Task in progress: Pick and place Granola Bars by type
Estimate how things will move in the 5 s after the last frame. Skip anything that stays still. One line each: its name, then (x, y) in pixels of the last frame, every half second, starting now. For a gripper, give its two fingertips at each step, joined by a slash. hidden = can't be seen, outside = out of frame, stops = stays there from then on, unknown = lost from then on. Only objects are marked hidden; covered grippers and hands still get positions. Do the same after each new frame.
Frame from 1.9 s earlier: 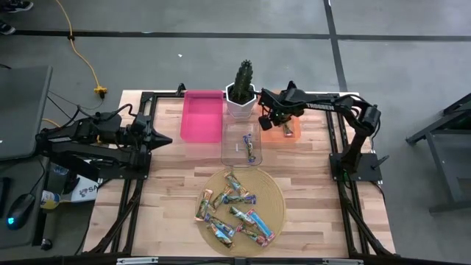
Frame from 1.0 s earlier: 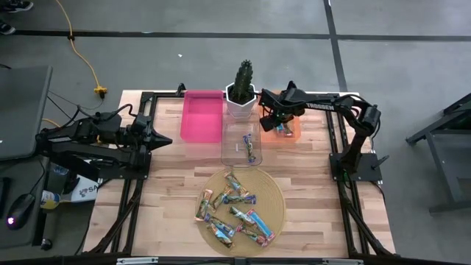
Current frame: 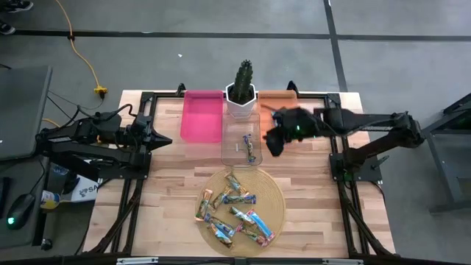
granola bar with purple ends: (240, 199) (240, 199) (240, 199) (240, 199) (240, 199) (240, 199) (240, 199) (240, 199) (240, 202) (234, 199) (224, 185)
robot's right gripper: (263, 137)/(266, 133) (263, 175)/(266, 171) (253, 210)/(253, 204) (250, 209)/(250, 201) (248, 206)/(248, 196) (248, 208)/(248, 198) (248, 206)/(248, 199) (248, 205)/(249, 201) (247, 208)/(247, 204) (244, 207)/(244, 203) (230, 191)/(231, 187)

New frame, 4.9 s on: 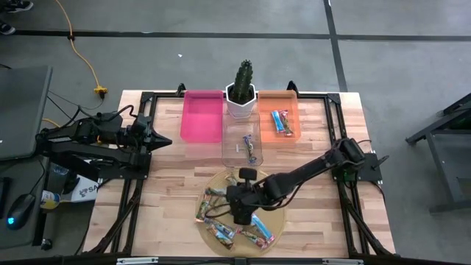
granola bar with purple ends: (224, 194) (224, 151) hidden hidden hidden (239, 150) stops
robot's right gripper: (233, 197)/(233, 192) (231, 160)/(234, 157) (238, 146)/(242, 144) (238, 151)/(242, 150) (238, 151)/(244, 150) (237, 140)/(243, 138) (231, 150)/(236, 145) (253, 192)/(258, 186) (263, 219)/(268, 213) (264, 226)/(268, 219) (260, 230)/(266, 221)

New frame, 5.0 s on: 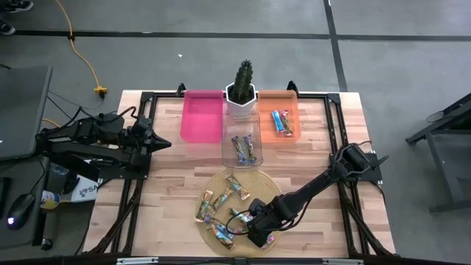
light blue granola bar: (261, 227) (261, 227) (261, 227) (259, 226) (257, 224) (253, 220) (241, 204) (238, 172) (259, 132) (282, 102) (285, 100)
robot's right gripper: (260, 230)/(266, 221) (260, 234)/(266, 225) (258, 234)/(264, 226) (261, 234)/(266, 227) (264, 232)/(266, 229) (259, 224)/(260, 222) (236, 212)/(238, 210) (231, 183)/(233, 180) (253, 137)/(255, 136) (286, 109)/(288, 108) (287, 98)/(289, 97)

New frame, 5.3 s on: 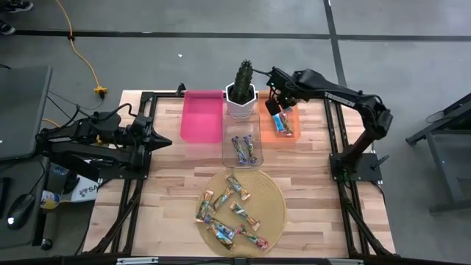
light blue granola bar: (281, 107) (282, 109) (283, 111) (284, 114) (283, 118) (283, 121) stops
robot's right gripper: (283, 103)/(285, 102) (282, 105)/(284, 104) (286, 107)/(288, 106) (285, 109)/(287, 108) (285, 109)/(288, 109) (285, 107)/(290, 106) (287, 98)/(292, 97) (276, 107)/(280, 104) (265, 132)/(267, 127) (262, 176)/(263, 170) (249, 231)/(250, 225)

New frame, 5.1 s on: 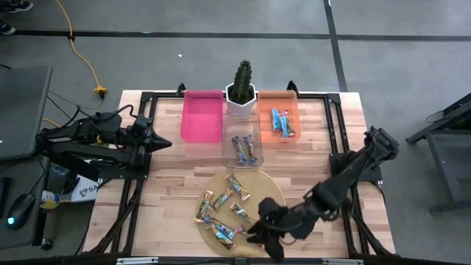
granola bar with pink ends: (252, 237) (252, 237) (252, 237) (252, 237) (252, 237) (252, 237) (251, 237) (250, 238) (243, 236) (226, 227) (215, 208)
robot's right gripper: (248, 240)/(248, 233) (250, 264)/(252, 258) (253, 251)/(255, 245) (255, 247)/(257, 240) (256, 249)/(258, 238) (254, 245)/(258, 234) (257, 243)/(259, 237) (257, 244)/(258, 240) (252, 243)/(253, 239) (232, 232)/(233, 228) (213, 219)/(213, 214)

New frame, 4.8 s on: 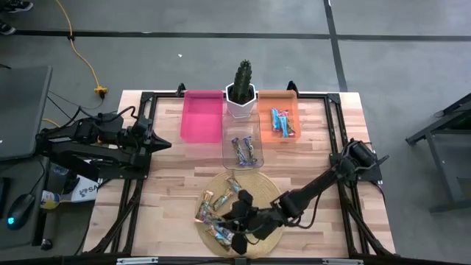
granola bar with pink ends: (213, 219) (217, 190) (247, 149) (270, 119) (281, 103) (284, 88) (289, 67) (287, 66) hidden hidden hidden
robot's right gripper: (219, 225)/(220, 220) (220, 198)/(221, 192) (253, 152)/(255, 146) (270, 124)/(274, 120) (282, 114)/(287, 111) (282, 99)/(287, 97) (288, 75)/(293, 75) (281, 72)/(285, 72) (281, 94)/(284, 93) (280, 110)/(283, 109) (284, 123)/(287, 122)

